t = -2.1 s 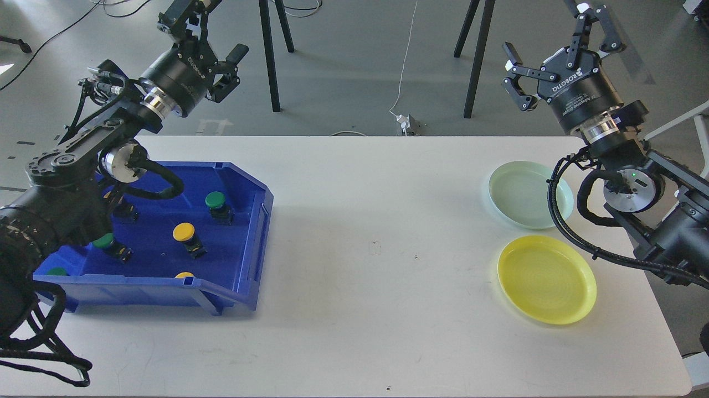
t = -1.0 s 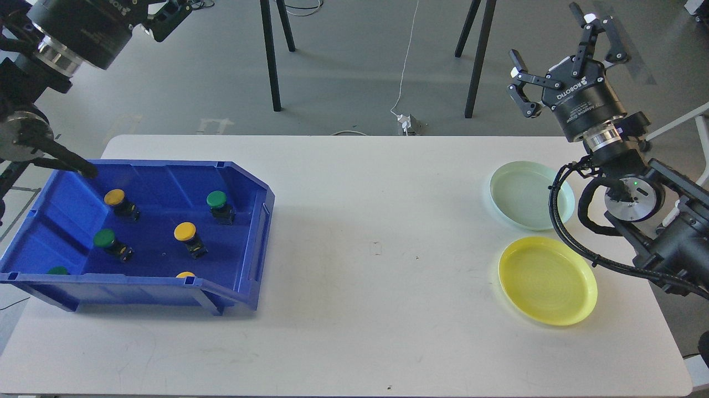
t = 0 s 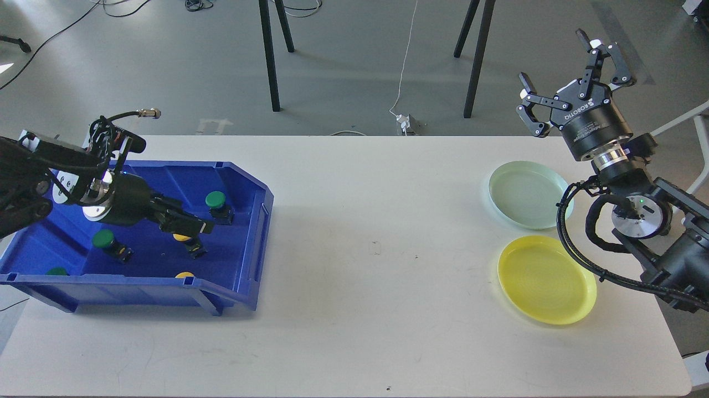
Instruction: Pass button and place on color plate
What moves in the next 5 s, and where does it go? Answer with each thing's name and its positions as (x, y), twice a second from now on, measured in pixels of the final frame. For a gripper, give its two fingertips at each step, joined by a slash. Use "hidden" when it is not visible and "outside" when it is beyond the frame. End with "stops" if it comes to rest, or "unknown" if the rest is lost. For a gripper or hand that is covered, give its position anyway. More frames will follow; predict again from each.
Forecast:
yellow push button: (189, 239) (189, 239) (189, 239) (190, 239) (191, 238) (189, 235) (175, 221) (215, 175) (328, 148) (367, 151) (368, 154)
robot's left gripper: (204, 226)/(172, 208) (197, 233)/(164, 218) (197, 240)/(163, 226) (194, 246)/(165, 235) (197, 235)/(172, 226) (196, 237)/(184, 232) (181, 230)/(178, 228) (175, 162)/(172, 163) (324, 134)/(323, 137) (356, 137)/(355, 140) (358, 143)/(356, 145)
robot's right gripper: (578, 32)/(524, 71) (581, 34)/(527, 73) (583, 40)/(530, 78) (584, 44)/(531, 82) (587, 48)/(534, 85) (591, 50)/(538, 87) (593, 53)/(540, 90) (620, 46)/(561, 80) (566, 79)/(514, 119) (443, 157)/(410, 204) (425, 147)/(393, 198)

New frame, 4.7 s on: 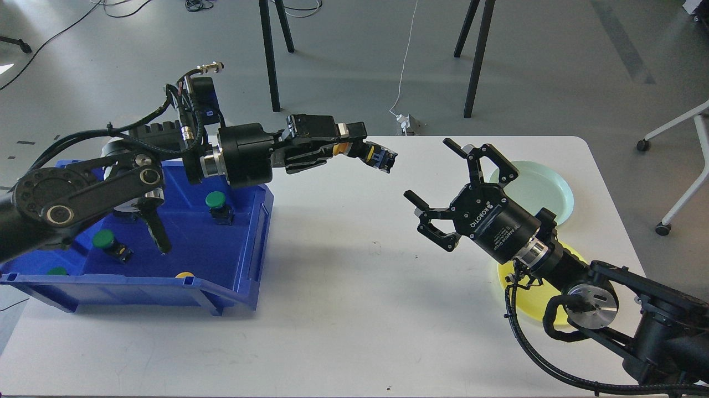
yellow push button: (368, 154) (368, 154) (368, 155) (368, 155) (368, 153) (369, 150) (442, 160) (553, 187) (583, 238) (571, 262) (560, 273)
robot's left gripper: (357, 140)/(356, 143) (358, 143)/(356, 146) (358, 143)/(356, 146) (358, 143)/(356, 146) (358, 143)/(356, 146) (359, 136)/(351, 151) (359, 129)/(347, 152) (355, 122)/(344, 149) stops
robot's right gripper: (447, 143)/(410, 191) (418, 140)/(387, 193) (399, 138)/(369, 190) (382, 137)/(360, 173) (371, 137)/(359, 157) (365, 145)/(364, 147) (392, 139)/(392, 139) (559, 180)/(558, 181) (596, 229)/(596, 230) (577, 249)/(582, 262) (574, 244)/(579, 258)

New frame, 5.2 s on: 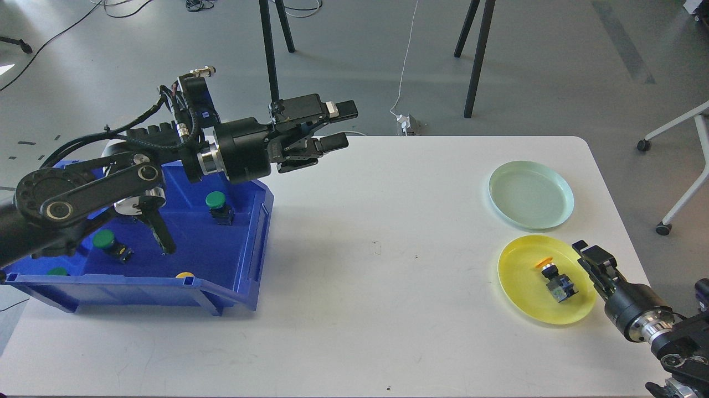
yellow push button: (556, 280) (547, 298) stops
green push button: (112, 245) (112, 245) (112, 245) (112, 245) (112, 245) (112, 245) (112, 245) (112, 245) (113, 245) (116, 245) (126, 239)
robot's left gripper: (351, 116)/(342, 146) (333, 102)/(325, 134) (171, 79)/(160, 109) (132, 193)/(94, 179) (122, 235)/(83, 224) (121, 244)/(81, 234) (123, 243)/(82, 234) (126, 243)/(85, 235) (123, 247)/(93, 241) (112, 249)/(103, 247) (117, 242)/(111, 240)
robot's right gripper: (576, 244)/(581, 257) (583, 179)/(580, 199) (627, 32)/(582, 59) (622, 61)/(578, 86) (621, 72)/(576, 96) (618, 82)/(574, 106) (618, 87)/(574, 111) (616, 90)/(573, 114) (615, 94)/(572, 118) (615, 98)/(572, 122) (614, 103)/(571, 127)

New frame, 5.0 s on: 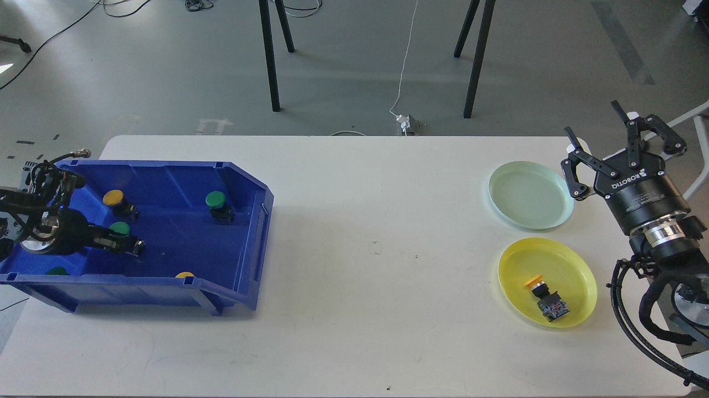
green push button: (126, 239) (127, 206) (260, 112) (312, 94) (326, 94) (326, 95) (324, 95) (323, 96) (361, 106) (487, 133) (561, 174)
robot's left gripper: (118, 242)/(111, 240) (118, 212)/(112, 211) (229, 121)/(225, 122) (305, 93)/(304, 99) (318, 99)/(317, 105) (319, 100)/(318, 106) (317, 100)/(316, 106) (316, 94)/(314, 113) (312, 88)/(311, 118) stops
robot's right gripper: (614, 103)/(571, 127) (616, 103)/(572, 127) (610, 84)/(556, 120) (443, 95)/(426, 140) (362, 88)/(353, 133) (337, 68)/(331, 110) (324, 79)/(321, 103) (321, 85)/(320, 96) (323, 87)/(322, 96) (484, 106)/(483, 113) (574, 175)/(580, 181)

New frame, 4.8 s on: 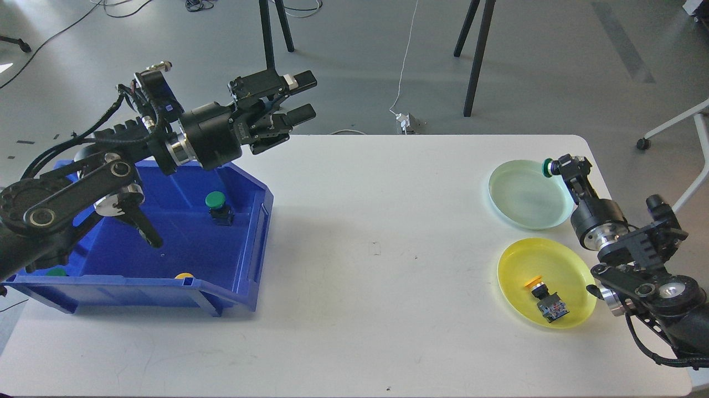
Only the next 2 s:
green push button: (562, 167) (558, 189) (537, 201) (514, 202) (514, 202)
robot's left gripper: (311, 88)/(310, 119) (307, 85)/(306, 117) (303, 83)/(303, 116) (301, 75)/(304, 111) (191, 35)/(210, 80)
robot's right gripper: (565, 164)/(569, 170) (566, 178)/(579, 188) (559, 183)/(575, 195) (547, 138)/(560, 157) (556, 23)/(516, 68)

